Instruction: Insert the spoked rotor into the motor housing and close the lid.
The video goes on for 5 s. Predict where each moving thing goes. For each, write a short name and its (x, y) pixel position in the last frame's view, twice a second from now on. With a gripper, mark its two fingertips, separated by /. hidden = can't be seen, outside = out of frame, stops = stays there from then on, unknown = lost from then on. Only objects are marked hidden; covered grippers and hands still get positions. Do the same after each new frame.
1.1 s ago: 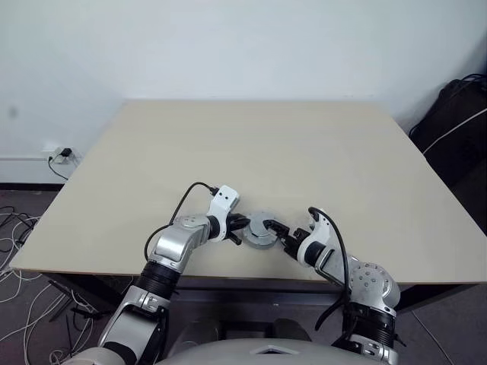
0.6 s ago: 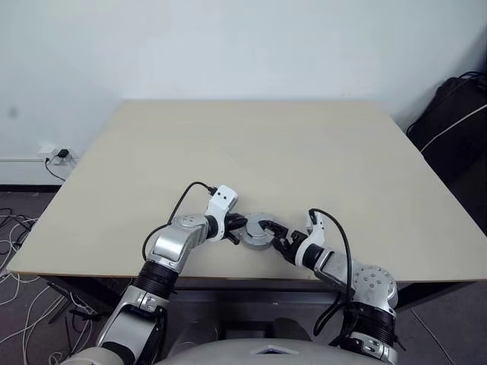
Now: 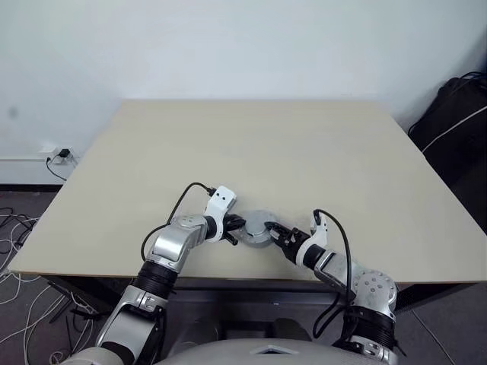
gray round motor housing with lid: (257, 229) (257, 233) (256, 233) (255, 230) (253, 216) (248, 206) (243, 211) (236, 222) (231, 232) (231, 230) (213, 208)
left gripper: (246, 221)/(243, 230) (248, 221)/(245, 231) (247, 217)/(243, 235) (211, 195)/(216, 197) (224, 220)/(222, 227) (221, 226)/(218, 235) (224, 222)/(222, 234) (225, 221)/(224, 231) (231, 221)/(228, 232) (231, 222)/(229, 232) (215, 200)/(213, 209)
right gripper: (264, 223)/(267, 231) (263, 230)/(266, 238) (260, 230)/(264, 238) (261, 228)/(264, 236) (262, 215)/(262, 224) (258, 205)/(258, 216) (253, 210)/(253, 220) (247, 220)/(248, 231) (241, 229)/(244, 239) (240, 225)/(244, 237) (249, 216)/(255, 227)

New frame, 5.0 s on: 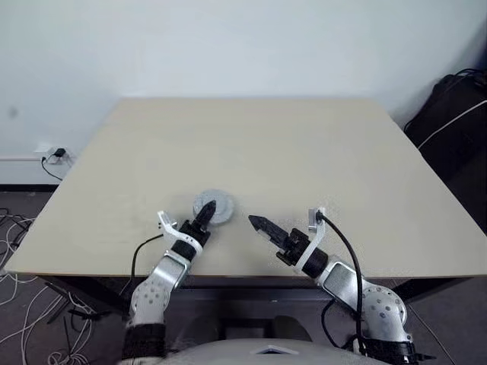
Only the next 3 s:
gray round motor housing with lid: (213, 208) (215, 181) (212, 182) (209, 192) (205, 195) (213, 192) (213, 192)
left gripper: (215, 200)/(213, 209) (216, 173)/(215, 181) (215, 171)/(215, 181) (215, 183)/(215, 191) (177, 223)/(206, 225) (173, 216)/(202, 217) (171, 214)/(201, 215)
right gripper: (249, 216)/(255, 227) (251, 221)/(278, 208) (252, 221)/(279, 208) (250, 225)/(276, 213) (259, 224)/(285, 217) (280, 219)/(311, 215) (282, 221)/(314, 217)

